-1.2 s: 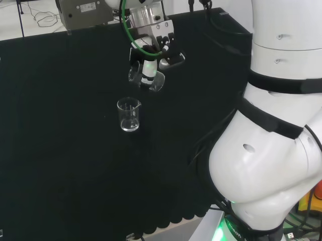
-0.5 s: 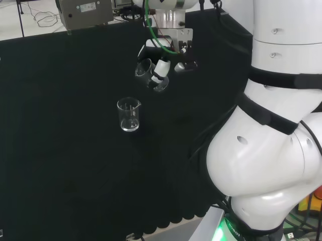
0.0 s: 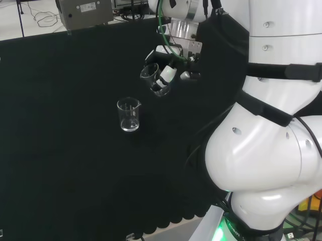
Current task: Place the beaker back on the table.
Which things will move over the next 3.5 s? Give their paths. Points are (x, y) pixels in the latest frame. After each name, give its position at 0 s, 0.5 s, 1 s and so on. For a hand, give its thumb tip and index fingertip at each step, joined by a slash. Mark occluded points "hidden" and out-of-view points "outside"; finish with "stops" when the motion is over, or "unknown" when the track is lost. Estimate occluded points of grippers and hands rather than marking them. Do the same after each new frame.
clear glass beaker: (155, 80) (157, 83) (158, 83) (159, 85) stops
white and black robot hand: (153, 89)/(146, 68) (155, 91)/(149, 72) (155, 90)/(150, 72) (156, 92)/(152, 74) (157, 94)/(154, 76) (159, 94)/(153, 74) (162, 84)/(154, 63) (164, 71)/(156, 50)

